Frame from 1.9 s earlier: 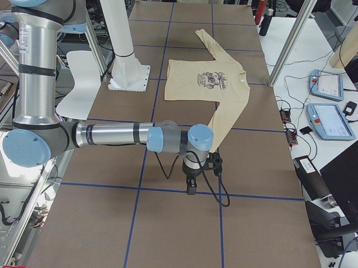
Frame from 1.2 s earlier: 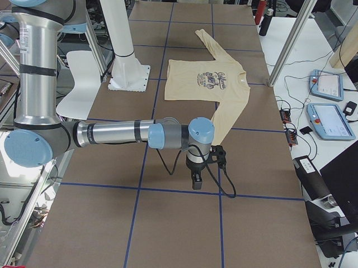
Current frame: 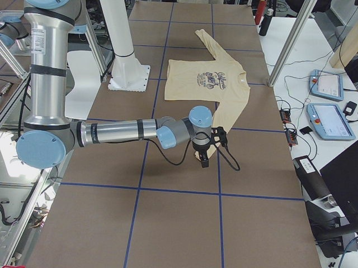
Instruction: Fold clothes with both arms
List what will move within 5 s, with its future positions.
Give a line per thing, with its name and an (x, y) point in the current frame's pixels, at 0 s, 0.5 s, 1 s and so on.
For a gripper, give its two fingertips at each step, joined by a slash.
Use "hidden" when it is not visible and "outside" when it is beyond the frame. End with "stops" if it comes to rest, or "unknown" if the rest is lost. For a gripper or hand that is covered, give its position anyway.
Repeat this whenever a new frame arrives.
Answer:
robot's right gripper: (200, 149)/(204, 165) (197, 147)/(200, 162) (199, 153)/(202, 167) (201, 151)/(203, 164) (201, 151)/(204, 163) (201, 154)/(203, 164) (202, 156)/(203, 160) (204, 151)/(204, 152) (212, 131)/(212, 132) (224, 104)/(224, 105) (223, 74)/(224, 74)

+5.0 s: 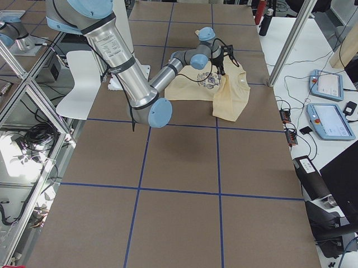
robot's left gripper: outside outside outside outside outside outside/(215, 5) (211, 10)/(205, 15) (204, 20)/(199, 25) (201, 25)/(196, 29) (200, 28)/(196, 31) (199, 29)/(195, 32)
robot's right gripper: (223, 74)/(224, 74) (224, 52)/(224, 53) (220, 46)/(220, 46) (220, 39)/(218, 44) (221, 34)/(218, 43) (220, 44)/(218, 53) (215, 67)/(215, 76) (208, 89)/(211, 99) (204, 101)/(207, 112) stops

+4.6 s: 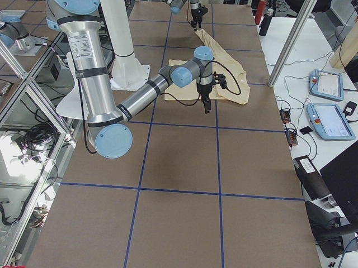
robot's left gripper: (200, 28)/(196, 31) (199, 30)/(195, 33) (198, 31)/(196, 33) (197, 31)/(197, 32) (201, 31)/(200, 31) (210, 31)/(210, 31) (216, 40)/(216, 40) (219, 66)/(219, 66) (217, 80)/(218, 83) (213, 73)/(213, 80) (200, 56)/(198, 61)
robot's right gripper: (203, 102)/(207, 113) (203, 100)/(206, 112) (202, 100)/(206, 111) (202, 99)/(206, 110) (202, 98)/(206, 109) (203, 98)/(206, 109) (203, 97)/(206, 109) (203, 97)/(206, 108) (203, 96)/(206, 107) (204, 92)/(206, 103) (194, 82)/(193, 92)

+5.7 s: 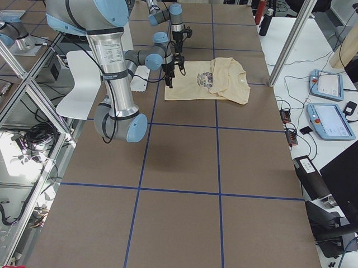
robot's left gripper: (181, 53)/(178, 58) (174, 58)/(174, 63) (173, 61)/(173, 64) (173, 61)/(172, 63) (172, 61)/(171, 63) (171, 61)/(171, 61) stops
robot's right gripper: (173, 78)/(171, 88) (172, 78)/(170, 87) (172, 77)/(170, 87) (172, 77)/(170, 87) (172, 77)/(170, 87) (172, 78)/(170, 88) (172, 82)/(170, 91) (171, 90)/(170, 97) (168, 94)/(168, 98) (167, 96)/(167, 100) (167, 97)/(166, 101)

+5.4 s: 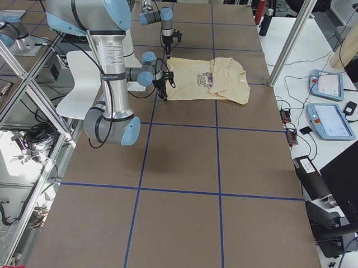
pale yellow long-sleeve shirt: (207, 80) (202, 79) (198, 77) (194, 77) (194, 79) (193, 82) (194, 82) (195, 83) stops
robot's left gripper: (169, 59)/(169, 59) (169, 59)/(169, 59) (167, 55)/(167, 55) (152, 41)/(152, 41) (153, 43)/(153, 43) (178, 48)/(178, 48) (190, 42)/(190, 42) (197, 49)/(197, 50) (206, 57)/(206, 57) (210, 58)/(210, 58) (211, 57)/(211, 59)
robot's right gripper: (166, 97)/(166, 101) (167, 97)/(167, 97) (163, 87)/(163, 87) (144, 70)/(144, 70) (151, 76)/(151, 76) (177, 79)/(177, 79) (189, 77)/(189, 77) (201, 86)/(201, 86) (210, 94)/(210, 94) (215, 97)/(215, 97) (217, 97)/(216, 101)

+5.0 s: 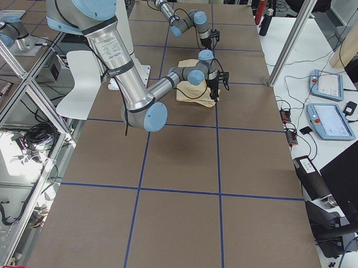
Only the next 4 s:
pale yellow long-sleeve shirt: (197, 83) (197, 83) (197, 83) (197, 83) (197, 83) (197, 83) (201, 79) (206, 74) (211, 70)
robot's left gripper: (211, 57)/(211, 59) (205, 51)/(203, 57) (188, 54)/(186, 59) (183, 57)/(181, 62) (182, 60)/(180, 65) (181, 64)/(180, 65) (184, 62)/(184, 62) (201, 57)/(201, 57) (227, 55)/(227, 55)
robot's right gripper: (217, 97)/(216, 101) (218, 93)/(217, 103) (215, 101)/(216, 112) stops

